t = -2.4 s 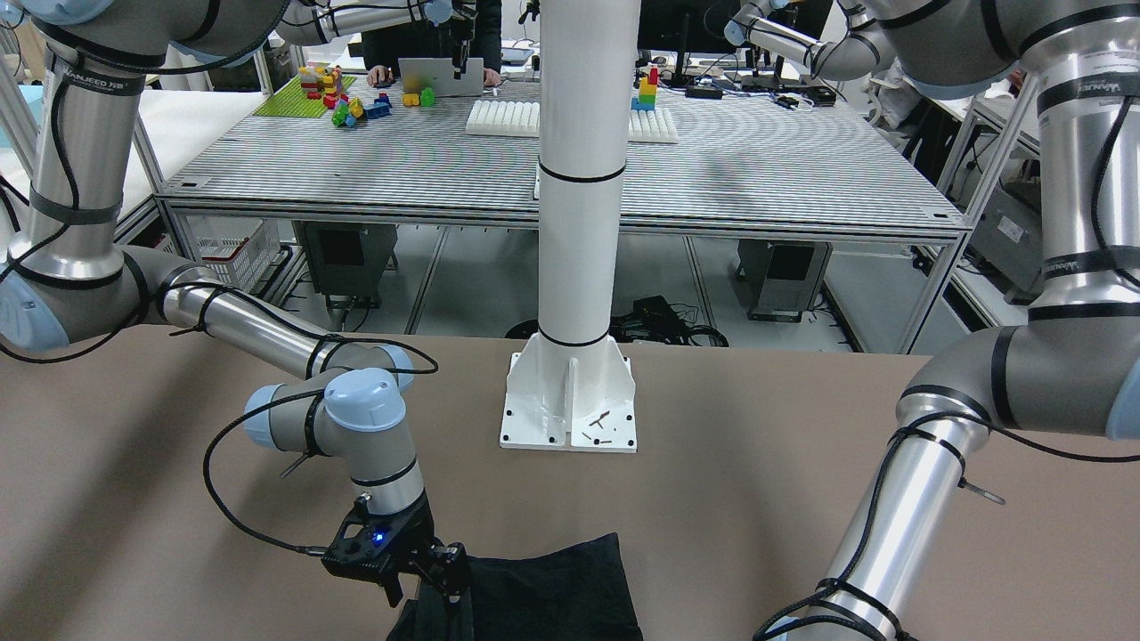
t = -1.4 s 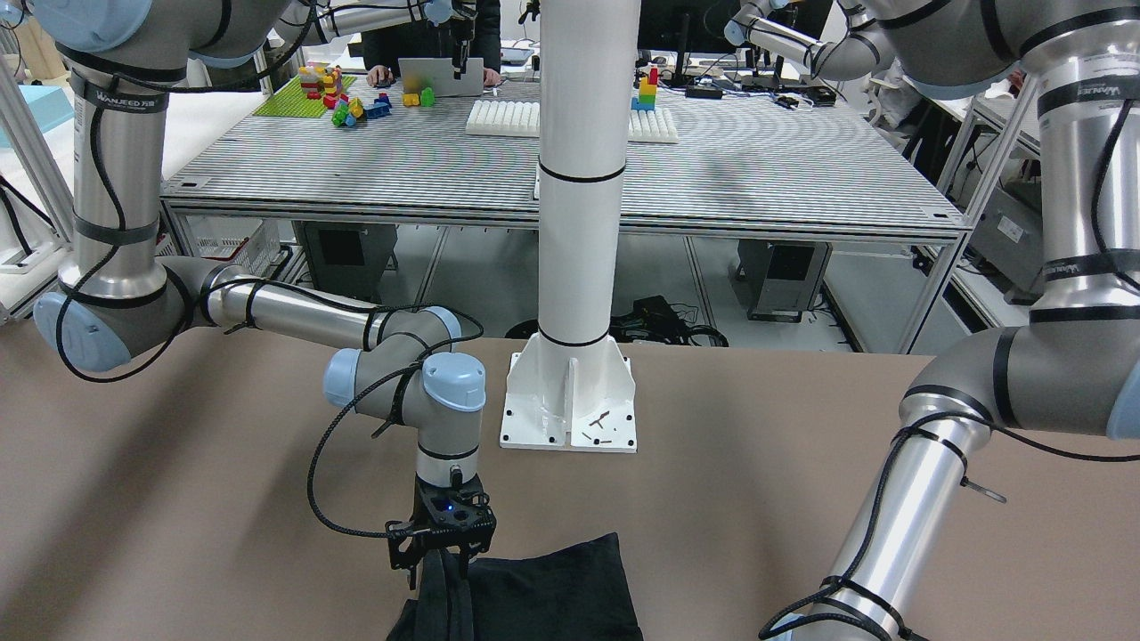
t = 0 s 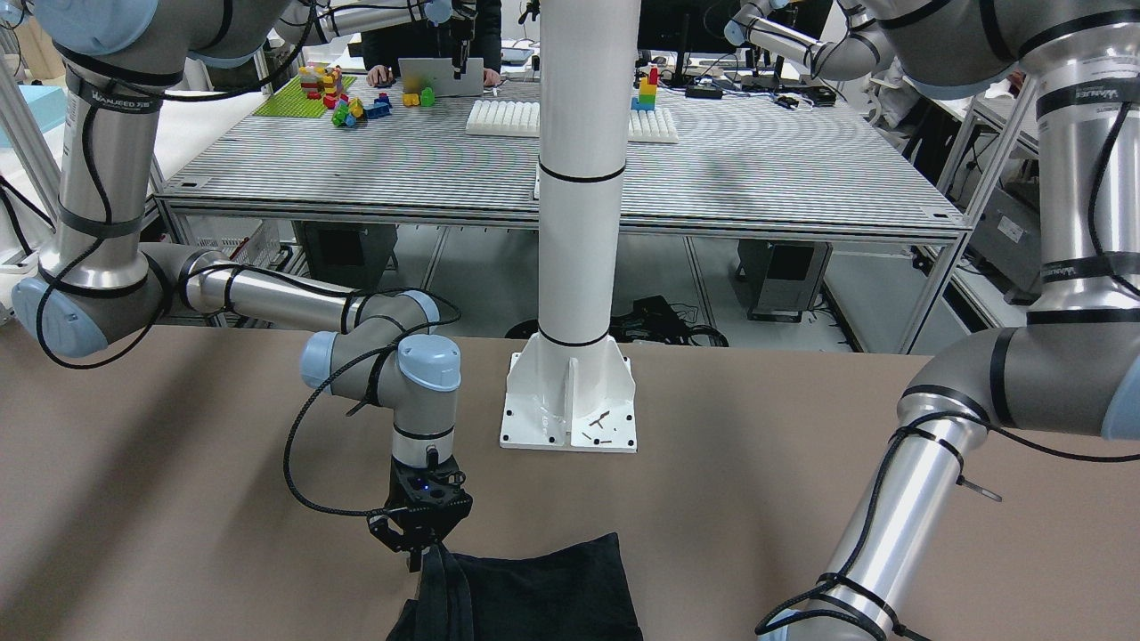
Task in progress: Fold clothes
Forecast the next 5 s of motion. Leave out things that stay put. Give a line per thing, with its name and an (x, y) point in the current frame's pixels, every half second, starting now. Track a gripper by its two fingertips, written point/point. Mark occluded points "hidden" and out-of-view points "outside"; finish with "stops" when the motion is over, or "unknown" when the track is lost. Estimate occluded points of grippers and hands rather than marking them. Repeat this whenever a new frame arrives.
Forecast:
black garment: (527, 602) (527, 602) (527, 602) (526, 602) (523, 601) (514, 598) (504, 595) stops
left gripper: (413, 570)/(431, 559) (421, 578)/(439, 570) (428, 586)/(448, 582) (425, 580)/(441, 577) (416, 567)/(431, 565) (405, 562)/(437, 559) (393, 557)/(443, 554) (399, 551)/(450, 546) (415, 548)/(447, 541) (416, 550)/(438, 543) (419, 550)/(434, 544)

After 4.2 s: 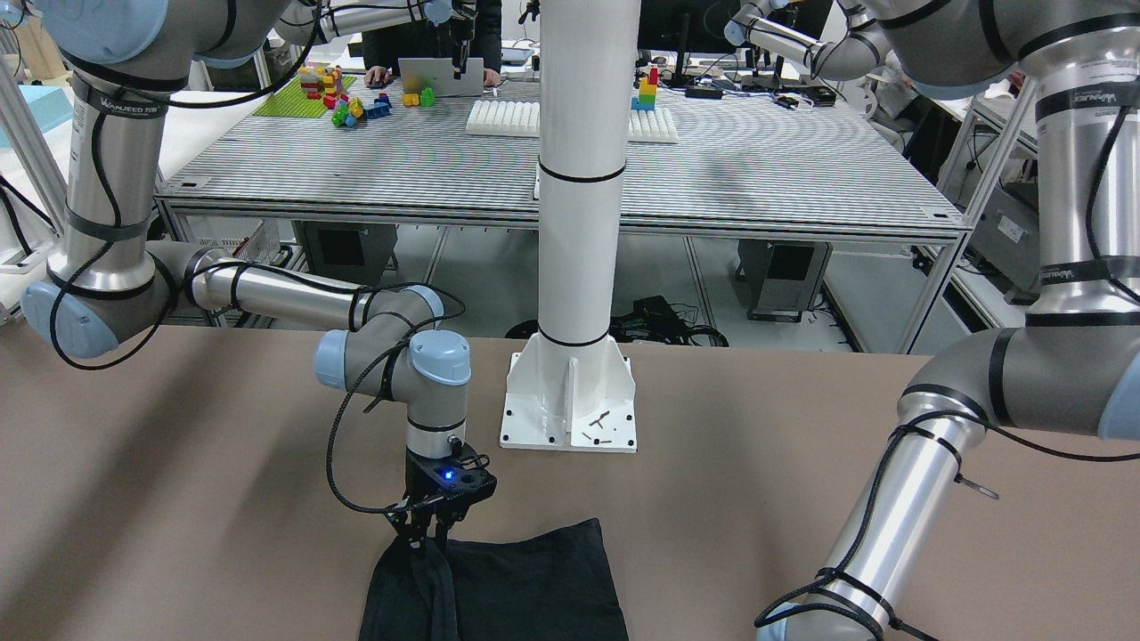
left gripper: (415, 550)/(440, 543) (418, 550)/(436, 544) (420, 550)/(432, 545) (409, 549)/(430, 542) (396, 547)/(430, 538) (395, 545)/(428, 536) (404, 543)/(427, 537) (410, 541)/(425, 538) (411, 541)/(422, 538) (408, 543)/(419, 539) (382, 531)/(392, 529)

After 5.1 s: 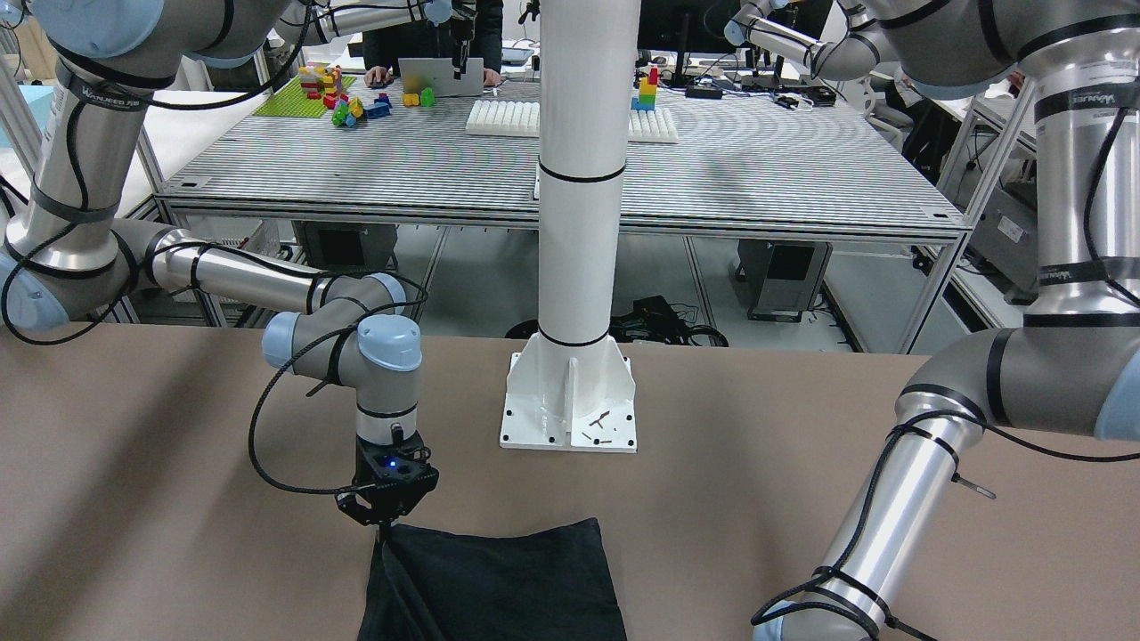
black garment: (492, 589) (488, 588) (485, 587) (481, 586) (481, 586) (481, 586) (481, 586) (481, 586) (480, 585) (474, 583) (468, 582)
left gripper: (378, 529)/(388, 527) (372, 555)/(400, 553) (366, 581)/(412, 578) (360, 607)/(423, 604) (367, 630)/(430, 629) (381, 639)/(421, 639) (381, 639)/(400, 639) (365, 639)/(380, 639) (353, 639)/(365, 639) outside outside

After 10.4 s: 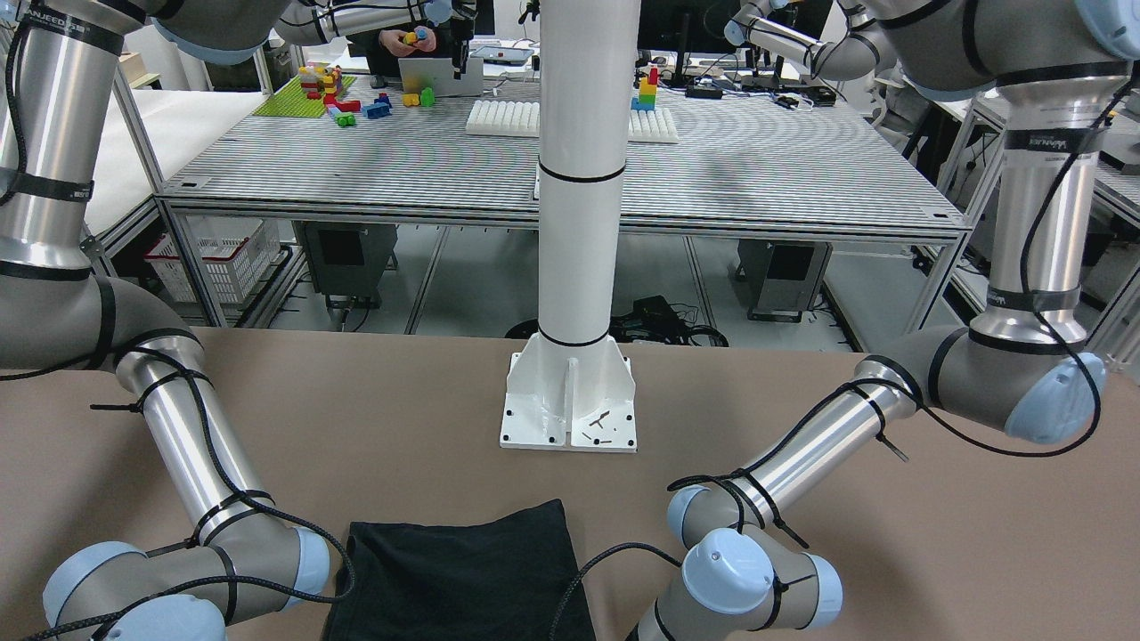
black garment: (465, 580) (496, 585) (528, 590) (564, 594) (582, 597) stops
right gripper: outside outside outside outside outside outside outside (689, 546)/(722, 553) (685, 548)/(711, 556) (680, 549)/(699, 560) (676, 549)/(691, 558)

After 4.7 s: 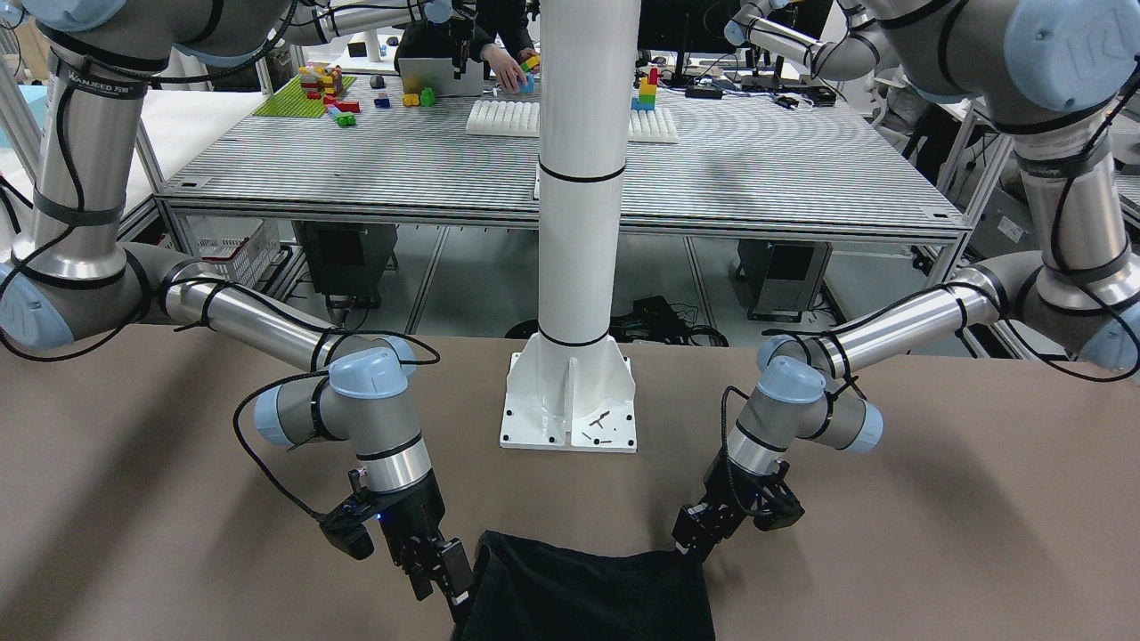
black garment: (582, 597) (582, 597) (582, 597) (582, 597) (582, 597) (583, 597) (584, 597) (585, 598) (576, 594) (556, 584) (535, 575)
left gripper: (422, 598)/(461, 614) (428, 588)/(469, 603) (434, 579)/(476, 592) (443, 578)/(486, 589) (454, 583)/(495, 593) (468, 590)/(501, 600) (479, 591)/(503, 598) (489, 592)/(505, 597) (487, 577)/(498, 580) (469, 541)/(480, 545) (452, 506)/(462, 510)
right gripper: (679, 550)/(695, 561) (675, 548)/(688, 556) (671, 546)/(681, 552) (670, 545)/(679, 550) (670, 545)/(679, 550) (670, 545)/(678, 550) (669, 545)/(678, 549) (668, 545)/(677, 549) (663, 542)/(673, 546) (653, 535)/(663, 539) (643, 528)/(654, 533)

